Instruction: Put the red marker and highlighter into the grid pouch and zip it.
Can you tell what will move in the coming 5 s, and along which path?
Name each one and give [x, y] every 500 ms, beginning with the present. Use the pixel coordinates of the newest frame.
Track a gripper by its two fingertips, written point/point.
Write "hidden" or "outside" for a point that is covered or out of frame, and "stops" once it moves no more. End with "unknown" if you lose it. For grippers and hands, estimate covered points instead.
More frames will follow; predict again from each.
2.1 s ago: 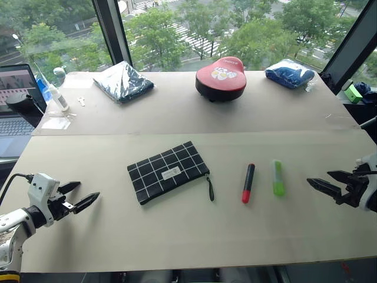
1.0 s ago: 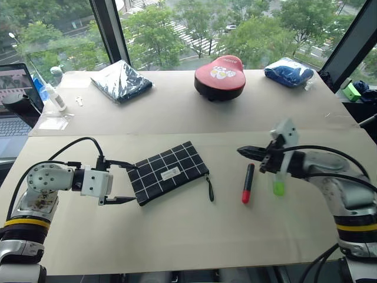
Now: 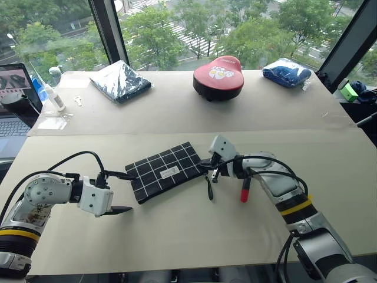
black grid pouch: [168, 173] [168, 173] [170, 173] [169, 170] [168, 166] [174, 158] [182, 153] [184, 150] [186, 149] [190, 149] [188, 144]
left gripper: [137, 178]/[133, 208] [141, 175]/[138, 205] [151, 173]/[151, 198] [154, 178]/[154, 192] [156, 183]/[156, 185] [166, 173]/[166, 176] [175, 165]/[175, 167] [176, 160]/[176, 162] [178, 157]/[178, 159] [180, 155]/[180, 157] [181, 154]/[181, 156]
right gripper: [199, 162]/[196, 165] [200, 163]/[197, 166] [201, 164]/[199, 167] [204, 161]/[200, 167] [207, 158]/[201, 167] [223, 143]/[212, 154] [224, 149]/[211, 160] [221, 145]/[212, 153] [207, 149]/[204, 152] [183, 159]/[181, 162] [194, 150]/[188, 163]

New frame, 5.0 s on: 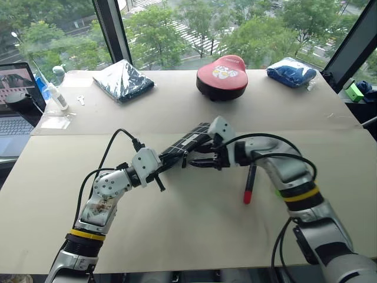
black grid pouch: [188, 144] [197, 148] [204, 149] stops
green highlighter: [278, 178] [280, 179] [281, 179] [279, 178] [285, 171] [255, 153] [252, 155] [250, 156] [240, 153] [221, 155] [211, 153]
left gripper: [181, 154]/[181, 156] [187, 156]/[187, 158] [194, 158]/[194, 160] stops
right gripper: [194, 150]/[188, 163] [249, 167]/[238, 176] [296, 182]/[280, 186] [292, 180]/[276, 184] [285, 175]/[282, 176] [258, 153]/[255, 161] [255, 155]/[252, 163] [254, 156]/[251, 163] [243, 152]/[240, 159] [218, 151]/[217, 158] [216, 147]/[213, 159]

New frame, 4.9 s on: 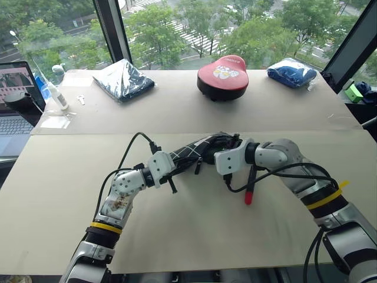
red and black marker: [249, 183] [249, 183] [249, 183] [250, 184] [255, 185] [269, 173] [275, 153] [252, 156] [232, 155] hidden [217, 150]
right gripper: [209, 147]/[207, 158] [247, 146]/[239, 161] [270, 161]/[253, 170] [264, 179]/[246, 185] [261, 181]/[248, 185] [268, 168]/[263, 172] [275, 150]/[272, 155] [251, 153]/[249, 159] [228, 151]/[227, 158] [214, 143]/[209, 157] [242, 128]/[232, 146]

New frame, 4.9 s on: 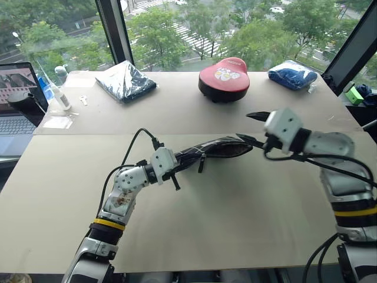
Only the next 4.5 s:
black grid pouch: [211, 151] [213, 149] [212, 149] [213, 149] [214, 150] [216, 151] [222, 157] [239, 175] [227, 179] [224, 179]
left gripper: [200, 154]/[200, 157] [201, 152]/[201, 154] [201, 152]/[201, 154] [202, 153]/[202, 155] [202, 153]/[202, 156] [202, 153]/[202, 155] [205, 156]/[205, 159] [213, 165]/[213, 167] [199, 177]/[198, 208] [133, 156]/[144, 167]
right gripper: [246, 115]/[236, 134] [228, 182]/[220, 193] [207, 153]/[199, 166] [212, 157]/[206, 165] [216, 160]/[213, 164] [247, 159]/[243, 163] [276, 159]/[266, 168] [309, 165]/[295, 177] [305, 163]/[290, 175] [308, 161]/[293, 171]

